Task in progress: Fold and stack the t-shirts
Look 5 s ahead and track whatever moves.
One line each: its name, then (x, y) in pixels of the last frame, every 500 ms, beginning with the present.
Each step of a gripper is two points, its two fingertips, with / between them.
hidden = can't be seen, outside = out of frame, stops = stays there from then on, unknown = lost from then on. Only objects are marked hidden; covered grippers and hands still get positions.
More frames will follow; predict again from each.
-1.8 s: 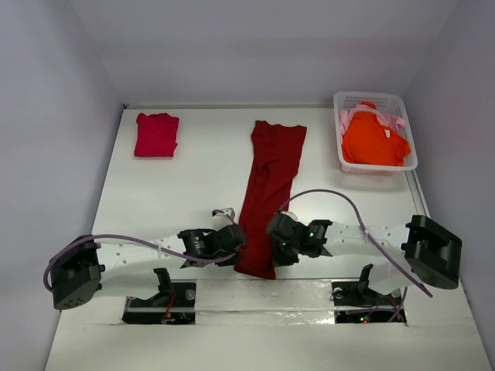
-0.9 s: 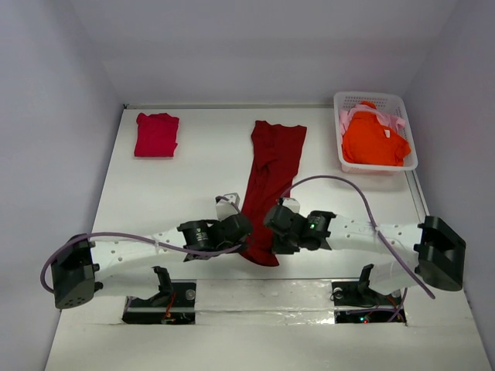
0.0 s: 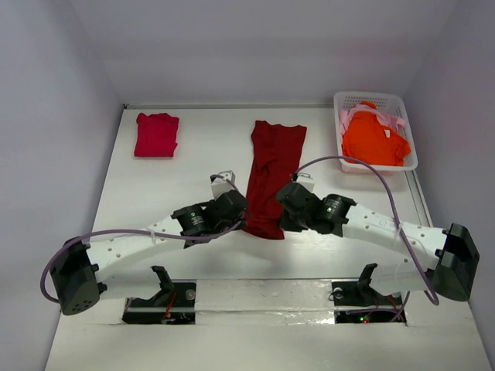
dark red t-shirt: (272, 177) (274, 171) (275, 169) (275, 168) (276, 166) (276, 165) stops
robot's left gripper: (241, 217)/(242, 217) (250, 197)/(251, 197) (250, 189)/(252, 188) (256, 177)/(257, 177) (258, 168)/(259, 168) (258, 161)/(260, 161) (258, 159)/(260, 159) (259, 155)/(260, 155) (256, 154)/(264, 154) (244, 154)/(269, 152) (243, 167)/(270, 165)
robot's right gripper: (280, 223)/(280, 223) (288, 206)/(288, 206) (290, 196)/(290, 196) (295, 184)/(295, 184) (296, 177)/(296, 177) (298, 169)/(298, 169) (297, 165)/(297, 165) (297, 161)/(297, 161) (296, 162)/(296, 162) (292, 155)/(316, 159) (281, 182)/(306, 184)

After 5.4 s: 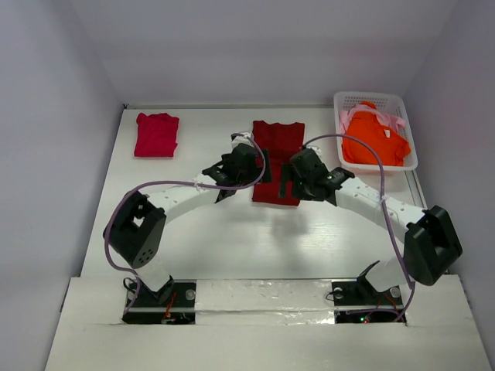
robot's left gripper: (244, 175)/(270, 173) (234, 173)/(261, 169) (204, 157)/(230, 148) (196, 161)/(222, 152) (191, 161)/(217, 151) stops
robot's right gripper: (281, 192)/(306, 195) (278, 203)/(303, 201) (278, 204)/(302, 198) (272, 214)/(295, 206) (266, 205)/(289, 197) (270, 204)/(291, 194) (267, 200)/(288, 191) (267, 201)/(287, 191) (275, 198)/(277, 197) (275, 198)/(277, 197) (276, 193)/(278, 192)

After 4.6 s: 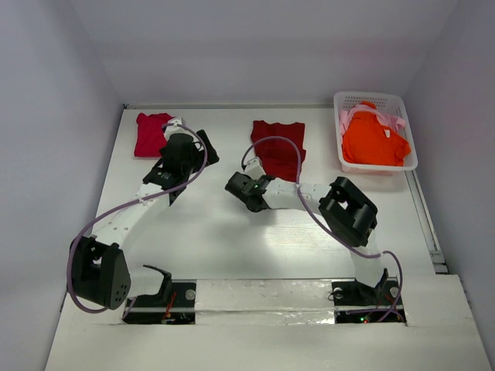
dark red t-shirt: (278, 162) (277, 162) (276, 162) (276, 160) (275, 156) (275, 153) (275, 152) (275, 151) (275, 148) stops
robot's right gripper: (275, 197)/(277, 195) (276, 194)/(279, 193) (274, 186)/(276, 185) (274, 172)/(277, 171) (280, 156)/(283, 156) (280, 146)/(283, 145) (278, 138)/(281, 137) (279, 132)/(281, 132) (279, 127)/(282, 126) (282, 124)/(284, 123) (281, 128)/(284, 127)

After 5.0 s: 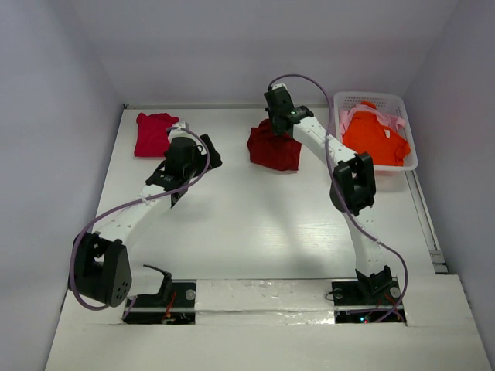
robot's left gripper: (194, 165)/(218, 155) (194, 165)/(219, 155) (194, 165)/(219, 156) (195, 165)/(220, 156) (195, 165)/(220, 156) (196, 165)/(220, 156) (196, 166)/(221, 157) (196, 166)/(221, 157) (217, 158)/(239, 150) (247, 130)/(268, 125) (266, 147)/(285, 142)
robot's right gripper: (281, 128)/(284, 127) (279, 128)/(293, 125) (277, 131)/(300, 127) (270, 130)/(293, 127) (262, 132)/(285, 131) (261, 147)/(283, 147) (262, 155)/(283, 156) (264, 153)/(286, 153) (277, 139)/(301, 141) (287, 148)/(311, 150) (294, 144)/(319, 149)

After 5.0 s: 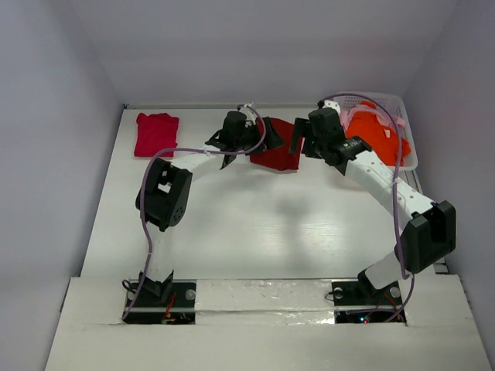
robot's left gripper: (265, 147)/(284, 142) (269, 135)/(289, 131) (257, 133)/(279, 127) (238, 134)/(260, 125) (237, 139)/(259, 130) (237, 142)/(259, 133) (240, 146)/(261, 137) (246, 147)/(266, 137) stops
robot's right gripper: (293, 145)/(319, 149) (293, 145)/(318, 150) (296, 144)/(320, 151) (295, 139)/(317, 146) (293, 134)/(314, 142) (289, 141)/(309, 149) (288, 141)/(309, 149) (288, 141)/(308, 149) (286, 145)/(305, 153) (283, 147)/(301, 156) (293, 151)/(311, 161)

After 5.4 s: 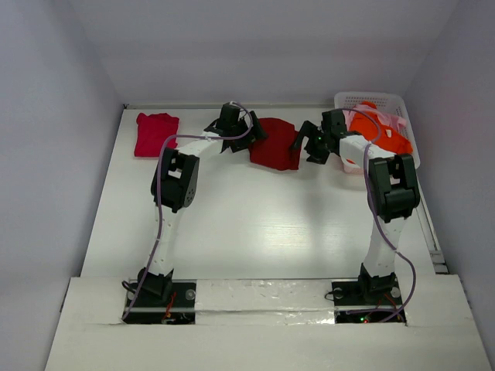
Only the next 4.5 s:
robot's right gripper: (289, 149)/(306, 159) (287, 151)/(303, 161) (285, 153)/(301, 164) (284, 153)/(299, 163) (283, 151)/(297, 161) (286, 153)/(300, 163) (284, 152)/(297, 161) (285, 155)/(291, 159) (284, 154)/(296, 163) (293, 148)/(307, 156)

